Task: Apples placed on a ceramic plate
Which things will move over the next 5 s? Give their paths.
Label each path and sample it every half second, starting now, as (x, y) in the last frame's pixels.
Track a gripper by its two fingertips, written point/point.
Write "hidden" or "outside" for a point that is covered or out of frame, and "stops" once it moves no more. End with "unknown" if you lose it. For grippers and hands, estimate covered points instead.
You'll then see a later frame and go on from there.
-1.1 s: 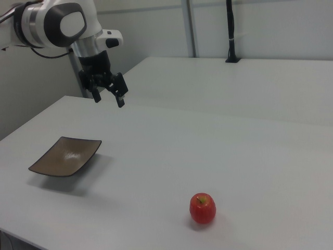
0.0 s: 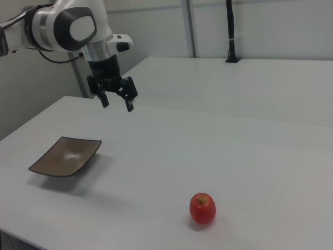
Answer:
red apple: (203, 208) (203, 208) (203, 208) (203, 208) (203, 208) (202, 207) (199, 196) (195, 184) (165, 143) (130, 127) (96, 121)
black two-finger gripper: (106, 106)/(131, 111) (133, 131)/(160, 135) (160, 156)/(189, 160) (179, 181)/(210, 183) (187, 203)/(218, 204) (186, 209)/(215, 210) (184, 199)/(212, 200) (183, 190)/(209, 190) (154, 149)/(179, 148) (119, 132)/(143, 132) (85, 125)/(108, 127)

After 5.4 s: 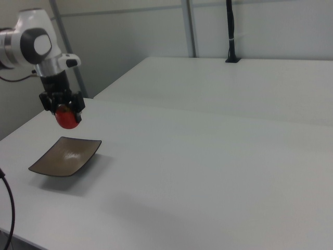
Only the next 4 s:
red apple: (67, 117) (67, 131) (67, 145) (67, 154) stops
black two-finger gripper: (57, 119)/(79, 122) (58, 133)/(78, 136) (58, 147)/(77, 150) (57, 150)/(76, 153) (53, 137)/(72, 138) (53, 116)/(73, 118) (63, 89)/(81, 96) (77, 94)/(97, 101) (91, 98)/(113, 106)

